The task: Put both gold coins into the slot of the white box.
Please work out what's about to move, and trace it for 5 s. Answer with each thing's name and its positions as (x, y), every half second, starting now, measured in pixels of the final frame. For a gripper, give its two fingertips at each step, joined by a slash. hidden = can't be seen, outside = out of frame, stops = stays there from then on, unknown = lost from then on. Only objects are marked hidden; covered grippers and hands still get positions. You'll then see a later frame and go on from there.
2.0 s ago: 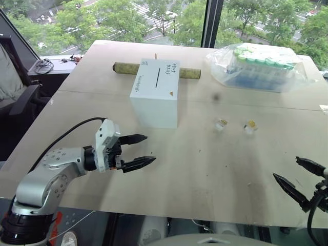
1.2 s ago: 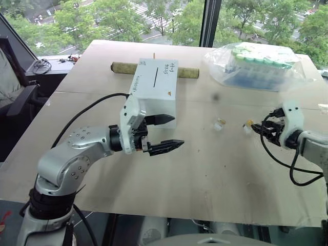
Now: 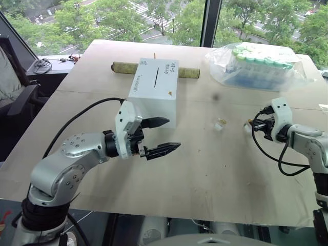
gold coin: (251, 122) (225, 110) (208, 118) (205, 118) (204, 117) (202, 118) (203, 119) (204, 124) stops
left gripper: (170, 120)/(181, 144) (187, 109)/(192, 121) (199, 112)/(200, 118) (201, 114)/(202, 121) (201, 114)/(203, 121) (201, 117)/(206, 125) (202, 120)/(206, 126) (201, 117)/(202, 129) (202, 123)/(202, 126) stops
right gripper: (252, 121)/(250, 122) (227, 109)/(225, 112) (210, 115)/(208, 120) (208, 115)/(205, 121) (206, 114)/(203, 120) (205, 114)/(202, 121) (206, 115)/(203, 121) (207, 120)/(204, 127) stops

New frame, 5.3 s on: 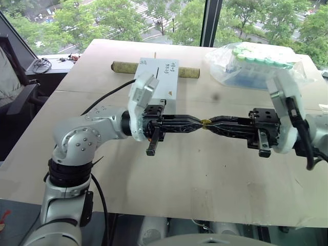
gold coin: (206, 124) (190, 101) (169, 73) (157, 55) hidden hidden hidden hidden hidden hidden hidden
left gripper: (203, 122)/(203, 125) (187, 100)/(188, 103) (167, 73)/(168, 75) (149, 59)/(151, 61) (149, 63)/(151, 64) (152, 67)/(154, 68) (154, 70)/(156, 71) (150, 67)/(161, 71) (157, 97)/(170, 117) (165, 114)/(175, 141) (165, 113)/(175, 138)
right gripper: (208, 120)/(206, 126) (223, 107)/(216, 121) (241, 91)/(229, 114) (251, 78)/(237, 107) (259, 59)/(245, 89) (260, 61)/(247, 91) (259, 62)/(246, 93) (256, 70)/(244, 99) (243, 98)/(232, 115) (231, 116)/(226, 122) (228, 117)/(223, 123)

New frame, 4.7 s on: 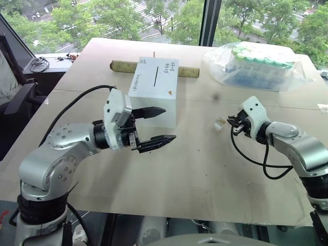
gold coin: (222, 121) (222, 121) (223, 121) (223, 120) (224, 118) (227, 110) (217, 106) (212, 110) (210, 110) (210, 112) (204, 103)
left gripper: (166, 110)/(176, 136) (164, 115)/(174, 140) (164, 115)/(174, 140) (164, 116)/(175, 141) (165, 114)/(176, 139) (170, 106)/(181, 127) (196, 102)/(199, 113) (207, 103)/(208, 112) (209, 107)/(212, 113) (210, 110)/(212, 113) (203, 102)/(205, 104)
right gripper: (229, 117)/(227, 120) (228, 117)/(220, 124) (226, 117)/(220, 122) (224, 118)/(221, 121) (225, 116)/(223, 118) (228, 107)/(226, 110) (219, 101)/(218, 106) (214, 104)/(213, 109) (212, 104)/(211, 109) (212, 105)/(211, 111) (215, 102)/(211, 118)

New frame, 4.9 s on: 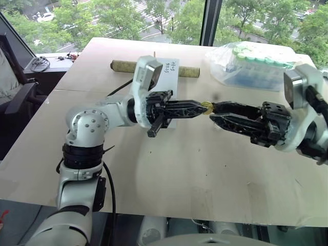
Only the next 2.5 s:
gold coin: (207, 108) (192, 85) hidden hidden hidden hidden
left gripper: (206, 107)/(208, 109) (192, 83)/(195, 85) (151, 60)/(153, 61) (153, 67)/(155, 68) (155, 72)/(157, 73) (152, 69)/(165, 71)
right gripper: (212, 104)/(209, 116) (229, 94)/(217, 124) (238, 84)/(229, 116) (254, 67)/(241, 102) (263, 63)/(250, 98) (264, 65)/(251, 99)

